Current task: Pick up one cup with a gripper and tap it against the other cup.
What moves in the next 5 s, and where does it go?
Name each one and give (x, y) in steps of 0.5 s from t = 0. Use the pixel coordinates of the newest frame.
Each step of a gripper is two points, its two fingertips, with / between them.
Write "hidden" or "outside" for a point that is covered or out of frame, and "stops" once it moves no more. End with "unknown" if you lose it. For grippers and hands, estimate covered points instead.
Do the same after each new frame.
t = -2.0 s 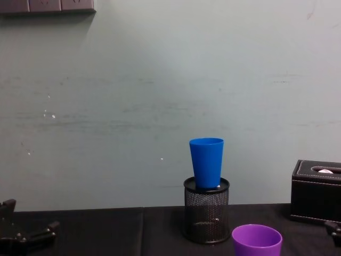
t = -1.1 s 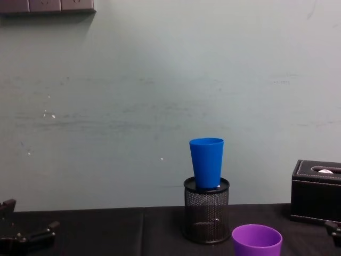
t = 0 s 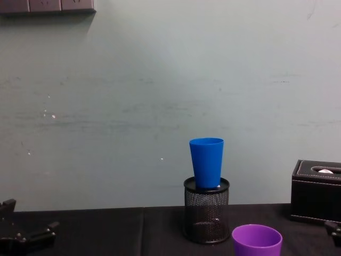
robot's right gripper: (329, 228)/outside (329, 228)/outside outside outside outside outside/(318, 242) outside/(303, 243) outside/(287, 242) outside/(278, 236) (233, 255)/(270, 233) outside/(268, 234)

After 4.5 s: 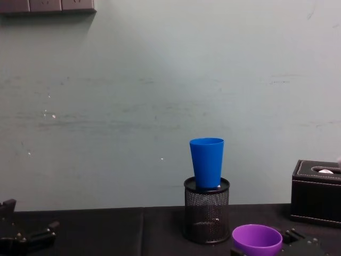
purple plastic cup: (256, 251) (256, 251) (256, 251) (256, 251) (255, 250) (251, 242) (255, 227) (269, 215) (274, 202) (274, 198) (273, 198)
robot's right gripper: (233, 255)/(270, 233) outside/(268, 234) (235, 253)/(263, 236) (236, 252)/(263, 236) (236, 251)/(263, 236) (229, 239)/(256, 223) (234, 217)/(260, 202) (247, 205)/(273, 192) (254, 189)/(282, 178) (252, 186)/(281, 175) (252, 187)/(280, 176)

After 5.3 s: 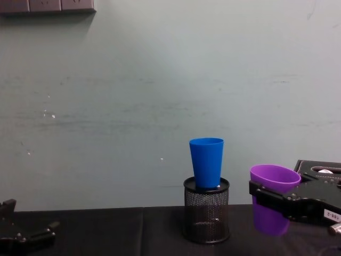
purple plastic cup: (273, 198) (267, 180) (256, 167) (245, 160) (238, 158) (235, 156) (233, 155) stops
robot's right gripper: (252, 187)/(281, 176) (246, 168)/(274, 159) (236, 154)/(262, 148) (225, 148)/(250, 142) (220, 146)/(245, 140) (216, 144)/(240, 138) (216, 143)/(239, 138) (215, 142)/(238, 137) (214, 141)/(238, 135) (214, 140)/(237, 134) (215, 142)/(238, 137)

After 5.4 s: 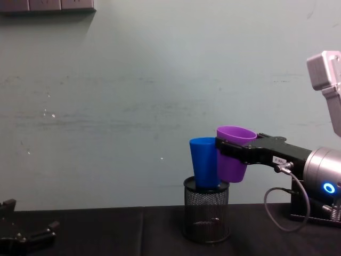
purple plastic cup: (234, 153) (239, 158) (243, 163) (243, 163) (243, 163) (246, 164) (254, 184) (257, 211) (259, 234) (261, 240) (262, 244)
robot's right gripper: (217, 142)/(241, 136) (219, 149)/(242, 142) (225, 151)/(250, 144) (224, 151)/(249, 144) (224, 151)/(249, 143) (227, 151)/(252, 144) (234, 171)/(259, 163) (239, 196)/(263, 186) (239, 227)/(264, 213) (242, 233)/(267, 218) (243, 240)/(268, 224)

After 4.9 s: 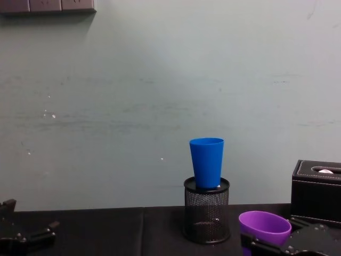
purple plastic cup: (263, 243) (259, 248) (258, 250) stops
robot's right gripper: (244, 239)/(268, 223) (240, 247)/(264, 231) (238, 252)/(262, 236) (239, 252)/(263, 235) (235, 255)/(268, 233) (235, 253)/(267, 230) (237, 237)/(270, 214) (242, 213)/(276, 194) (242, 213)/(276, 193) (242, 213)/(276, 194) (256, 206)/(293, 190)

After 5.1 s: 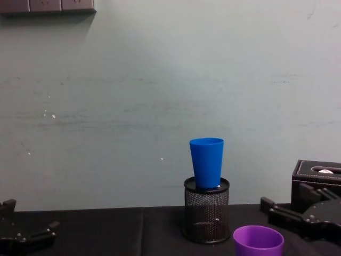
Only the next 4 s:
robot's right gripper: (261, 204)/(298, 190) (285, 201)/(325, 190) (289, 216)/(329, 203) (292, 228)/(333, 214) (292, 232)/(332, 218) stops

